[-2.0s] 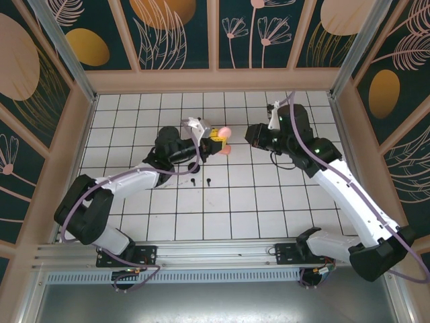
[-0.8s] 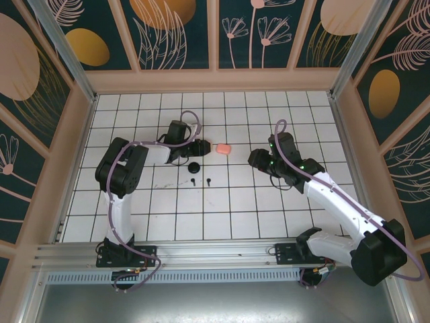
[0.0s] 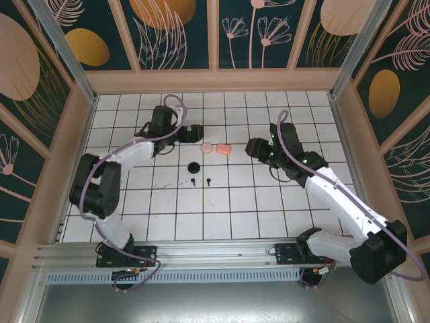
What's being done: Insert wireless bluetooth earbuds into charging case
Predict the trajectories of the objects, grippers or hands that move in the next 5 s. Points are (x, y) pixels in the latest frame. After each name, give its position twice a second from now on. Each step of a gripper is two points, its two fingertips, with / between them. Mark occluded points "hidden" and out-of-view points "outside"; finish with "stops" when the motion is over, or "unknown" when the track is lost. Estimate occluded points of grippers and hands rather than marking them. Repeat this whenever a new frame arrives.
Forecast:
round black charging case: (193, 168) (193, 168) (193, 168) (193, 168) hidden hidden hidden hidden (224, 141) (222, 140) (219, 138)
robot's left gripper: (183, 129)/(202, 129) (153, 107)/(177, 105) (133, 116)/(159, 110) (133, 115)/(158, 109) (132, 115)/(157, 110) (133, 112)/(158, 107) (135, 113)/(160, 108) (144, 119)/(166, 115) (181, 140)/(196, 141) (203, 141)/(211, 142) (211, 139)/(216, 140)
robot's right gripper: (248, 145)/(260, 149) (224, 150)/(238, 151) (199, 160)/(212, 156) (188, 164)/(198, 156) (186, 169)/(195, 160) (187, 171)/(195, 162) (190, 172)/(196, 165) (205, 159)/(214, 156) (222, 135)/(230, 140) (219, 132)/(225, 140) (216, 129)/(222, 137)

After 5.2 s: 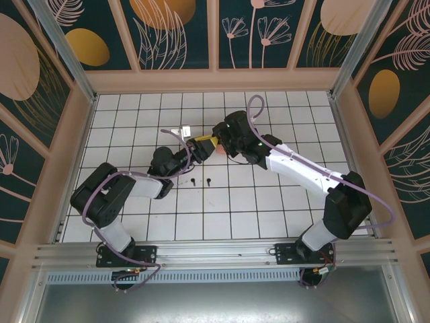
round black charging case: (218, 137) hidden hidden (221, 137) (226, 142) (228, 144) (228, 143) (228, 142) (227, 141) stops
robot's left gripper: (213, 137)/(217, 138) (217, 137)/(219, 138) (218, 136)/(220, 136) (221, 135)/(222, 136) (226, 144)/(227, 146) (227, 143)/(228, 144) (227, 142)/(227, 144) stops
robot's right gripper: (215, 129)/(221, 138) (215, 130)/(221, 138) (213, 124)/(223, 136) (248, 119)/(260, 127) (232, 147)/(244, 145) (231, 145)/(242, 143) (241, 145)/(251, 145) (235, 146)/(241, 145) (232, 143)/(237, 142) (229, 141)/(233, 140) (229, 140)/(229, 140)

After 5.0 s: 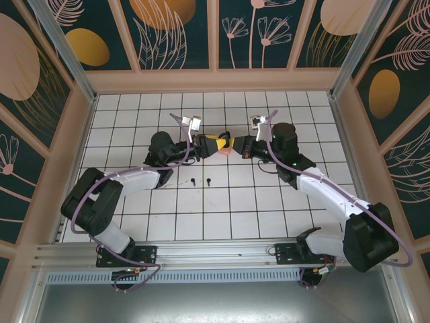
round black charging case: (224, 139) (226, 138) (234, 132) (229, 135) (223, 139) (220, 140) (211, 134) (185, 117) (162, 100) (152, 96) (152, 96)
robot's left gripper: (225, 140)/(226, 141) (225, 138)/(227, 142) (215, 123)/(224, 133) (216, 127)/(222, 138) (216, 137)/(220, 145) (218, 140)/(220, 144) (218, 142)/(219, 144) (182, 115)/(185, 116) (159, 101)/(162, 101) (152, 98)/(155, 98) (152, 98)/(155, 98)
robot's right gripper: (229, 140)/(229, 140) (231, 139)/(231, 139) (241, 131)/(241, 131) (239, 132)/(239, 132) (225, 137)/(225, 136) (225, 135)/(225, 135) (223, 135)/(230, 130) (220, 148)/(232, 144) (192, 174)/(202, 170) (186, 175)/(194, 171) (187, 179)/(195, 175)

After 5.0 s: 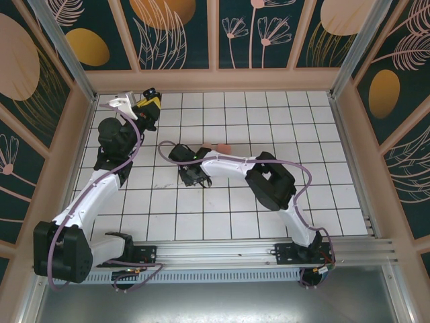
round black charging case: (152, 96) (154, 97) (157, 98) (160, 106) (177, 129) (200, 136) (211, 135) (211, 135) (212, 136) hidden hidden
robot's left gripper: (152, 98)/(155, 98) (151, 97)/(154, 97) (152, 97)/(155, 97) (160, 108)/(163, 109) (177, 131)/(180, 134) (202, 138)/(204, 141) (212, 136)/(213, 140) stops
robot's right gripper: (187, 179)/(195, 175) (188, 178)/(192, 176) (190, 173)/(193, 172) (208, 140)/(211, 140) (219, 120)/(223, 119) (219, 117)/(222, 115) (212, 122)/(214, 120) (208, 126)/(210, 124) (208, 128)/(211, 126) (206, 132)/(209, 129) (201, 127)/(215, 119)

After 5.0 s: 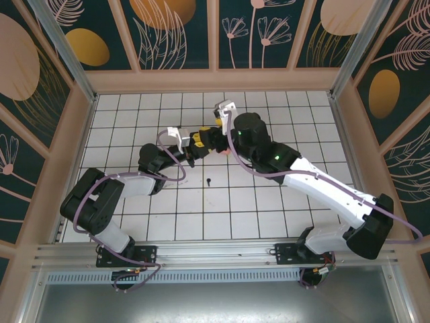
round black charging case: hidden hidden hidden (178, 124) (169, 122) (169, 122) (168, 122) (179, 125) (196, 134) (201, 133) (206, 133)
robot's left gripper: (213, 136)/(214, 140) (211, 135)/(212, 138) (194, 127)/(197, 130) (178, 126)/(182, 128) (170, 125)/(173, 127) (168, 125)/(172, 127) (168, 125)/(172, 127) (178, 128)/(181, 130) (194, 136)/(197, 140) (204, 134)/(206, 138) (207, 135)/(208, 138)
robot's right gripper: (201, 128)/(215, 119) (206, 110)/(224, 104) (231, 133)/(245, 134) (209, 175)/(220, 174) (203, 177)/(211, 176) (204, 179)/(210, 178) (206, 179)/(210, 178) (211, 157)/(214, 157) (227, 123)/(231, 123) (215, 118)/(219, 117) (210, 119)/(214, 118)

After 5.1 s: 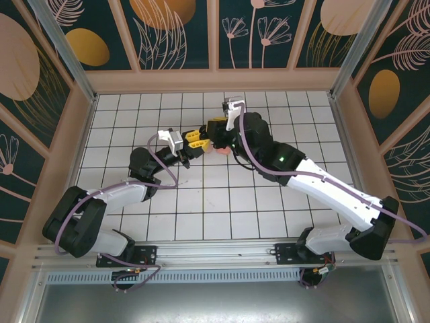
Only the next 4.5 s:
robot's right gripper: (208, 120)/(213, 119) (208, 124)/(212, 123) (209, 126)/(212, 125) (205, 130)/(209, 129) (207, 129)/(210, 128) stops

